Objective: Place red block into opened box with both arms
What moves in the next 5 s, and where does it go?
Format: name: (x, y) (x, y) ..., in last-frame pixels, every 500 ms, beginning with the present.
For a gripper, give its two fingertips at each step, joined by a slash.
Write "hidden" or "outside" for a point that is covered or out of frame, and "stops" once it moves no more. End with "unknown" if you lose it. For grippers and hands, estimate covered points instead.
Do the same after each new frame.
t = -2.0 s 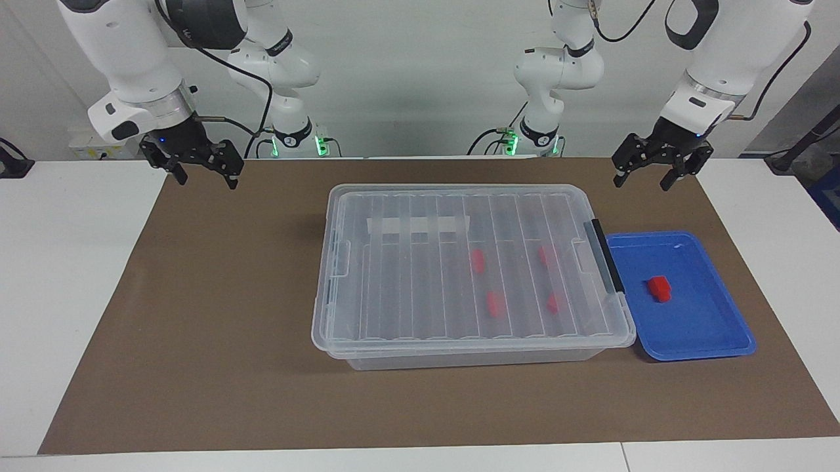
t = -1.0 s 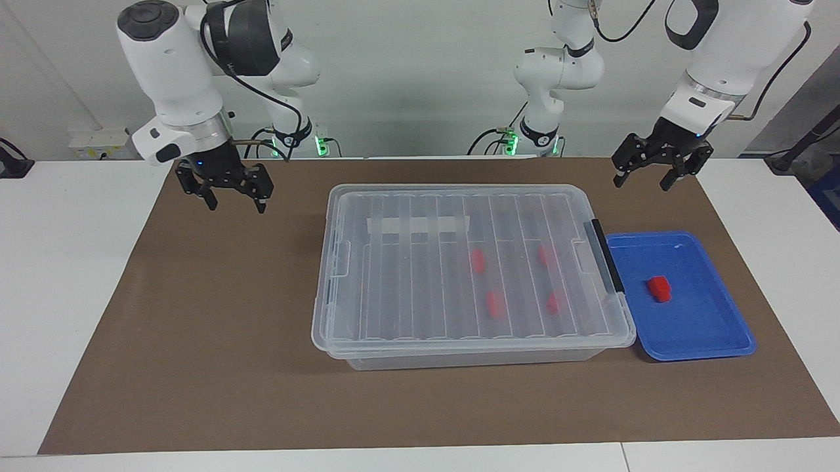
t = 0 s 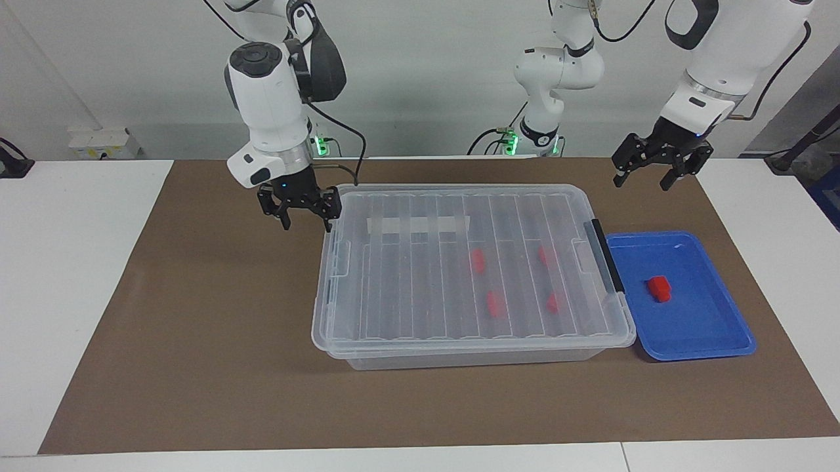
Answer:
clear plastic box lid: (467, 266) (467, 266) (456, 266) (426, 267) (394, 267) (360, 267) (357, 267) stops
robot's left gripper: (621, 184)/(663, 186) (620, 184)/(663, 186) (620, 184)/(663, 186) (620, 184)/(663, 186) (620, 184)/(663, 186) (620, 184)/(663, 186) (620, 184)/(663, 186) (620, 184)/(663, 186) (641, 183)/(682, 183) (670, 196)/(712, 191) (663, 252)/(700, 248)
robot's right gripper: (295, 230)/(332, 232) (300, 230)/(336, 232) (292, 226)/(327, 228) (251, 229)/(289, 228) (216, 233)/(257, 227) (194, 234)/(236, 226) (189, 234)/(232, 226) (186, 233)/(229, 226) (206, 219)/(250, 218) (203, 191)/(251, 194) (194, 180)/(243, 185)

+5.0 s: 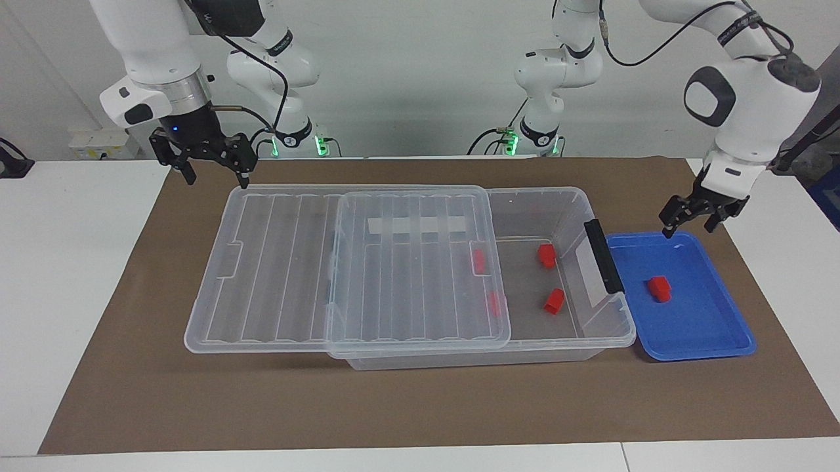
red block: (659, 288) (659, 288) (659, 288) (659, 288) (659, 288) (661, 289) (665, 286) (681, 266) (638, 252) (575, 255) (531, 260)
robot's left gripper: (663, 251)/(701, 246) (643, 277)/(680, 278) (644, 282)/(679, 282) (645, 284)/(680, 284) (645, 287)/(675, 287) (652, 289)/(665, 289) (654, 286)/(667, 285) (669, 262)/(682, 262) (613, 248)/(626, 244) (549, 260)/(561, 256) (522, 262)/(534, 258)
robot's right gripper: (195, 180)/(243, 185) (191, 179)/(239, 184) (191, 179)/(239, 184) (191, 179)/(239, 184) (191, 179)/(239, 184) (191, 179)/(239, 184) (191, 179)/(239, 184) (191, 179)/(239, 184) (191, 179)/(239, 184) (191, 179)/(239, 184) (179, 187)/(219, 193)

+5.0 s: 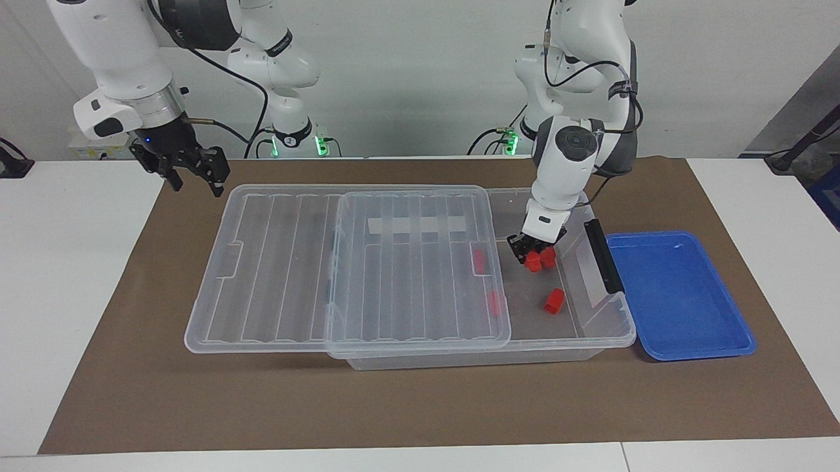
clear plastic box lid: (352, 267) (352, 267) (352, 267) (352, 267) (352, 267) (352, 267) (356, 267) (366, 267) (409, 267) (438, 267) (462, 266)
red block: (532, 260) (529, 266) (516, 274) stops
robot's left gripper: (522, 261)/(534, 258) (519, 267)/(530, 264) (507, 276)/(518, 273) (504, 278)/(525, 273) (506, 276)/(534, 269) (537, 248)/(568, 237) (605, 206)/(645, 197) (613, 198)/(653, 189) (630, 174)/(667, 165) (631, 181)/(667, 172) (624, 173)/(661, 165)
robot's right gripper: (179, 186)/(221, 191) (176, 215)/(179, 216) (160, 232)/(161, 232) (154, 241)/(155, 241) (165, 243)/(166, 243) (187, 245)/(187, 245) (206, 246)/(206, 246) (228, 246)/(229, 246) (270, 243)/(271, 243) (306, 237)/(306, 237) (324, 232)/(325, 232)

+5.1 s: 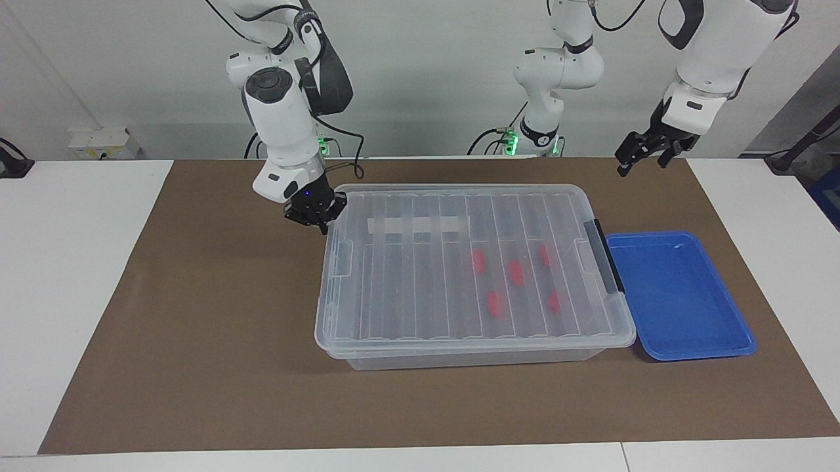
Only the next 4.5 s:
robot's right gripper: (325, 232)/(326, 232) (324, 232)/(325, 232) (292, 220)/(293, 220) (262, 217)/(263, 217) (214, 206)/(240, 208) (178, 185)/(222, 189) (176, 173)/(223, 178) (197, 171)/(244, 178) (201, 176)/(246, 183) (201, 177)/(246, 185)

